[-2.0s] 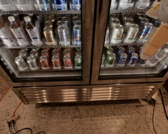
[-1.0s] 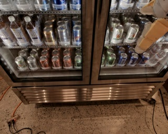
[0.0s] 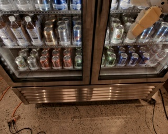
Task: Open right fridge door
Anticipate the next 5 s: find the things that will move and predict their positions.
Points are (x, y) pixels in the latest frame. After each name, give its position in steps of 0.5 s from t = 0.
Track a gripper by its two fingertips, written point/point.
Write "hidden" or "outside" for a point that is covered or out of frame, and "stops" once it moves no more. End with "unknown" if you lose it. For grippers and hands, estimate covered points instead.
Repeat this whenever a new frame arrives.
robot gripper: (131, 2)/(129, 38) (126, 5)/(125, 39) (114, 10)/(116, 39) (109, 11)/(111, 39) (107, 11)/(110, 39) (105, 8)/(109, 36) (105, 9)/(107, 35) (105, 9)/(107, 35) (105, 9)/(107, 36) (105, 9)/(107, 36) (102, 11)/(109, 36)

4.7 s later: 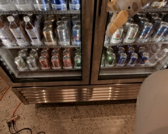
robot gripper: (105, 9)/(107, 36) (100, 11)/(109, 36) (99, 12)/(110, 36) (99, 12)/(110, 36) (99, 12)/(110, 36) (98, 12)/(106, 33) (97, 13)/(100, 29) (97, 13)/(98, 24) (97, 13)/(98, 22) stops

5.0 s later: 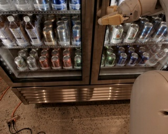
robot gripper: (97, 13)/(99, 22) (97, 13)/(99, 22) (97, 13)/(99, 22) (97, 13)/(99, 22) (97, 13)/(99, 22) (97, 13)/(99, 22) (97, 13)/(99, 22) (97, 13)/(99, 22) (97, 13)/(99, 22) (97, 13)/(100, 27) (97, 13)/(101, 29)

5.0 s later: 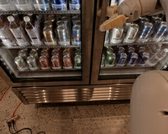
robot gripper: (97, 13)/(101, 29) (97, 13)/(99, 23) (97, 13)/(99, 22) (97, 13)/(99, 22) (97, 13)/(99, 22) (97, 13)/(99, 22) (97, 13)/(98, 22) (97, 13)/(99, 22) (97, 13)/(99, 22) (97, 13)/(99, 22) (97, 13)/(100, 28)

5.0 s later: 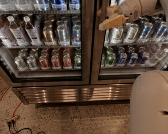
robot gripper: (97, 13)/(100, 28) (98, 13)/(107, 33) (98, 12)/(110, 35) (98, 11)/(110, 34) (98, 9)/(109, 33) (99, 9)/(109, 33) (99, 7)/(109, 32) (99, 7)/(104, 26) (98, 7)/(99, 20) (98, 8)/(99, 16) (98, 8)/(99, 16)

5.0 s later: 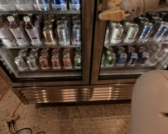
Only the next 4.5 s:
robot gripper: (98, 8)/(99, 16) (98, 9)/(100, 16) (98, 9)/(100, 16) (98, 11)/(100, 16) (99, 14)/(100, 17) (98, 15)/(100, 17) (99, 15)/(101, 17) (100, 15)/(102, 17) (101, 15)/(103, 18) (102, 15)/(104, 18)

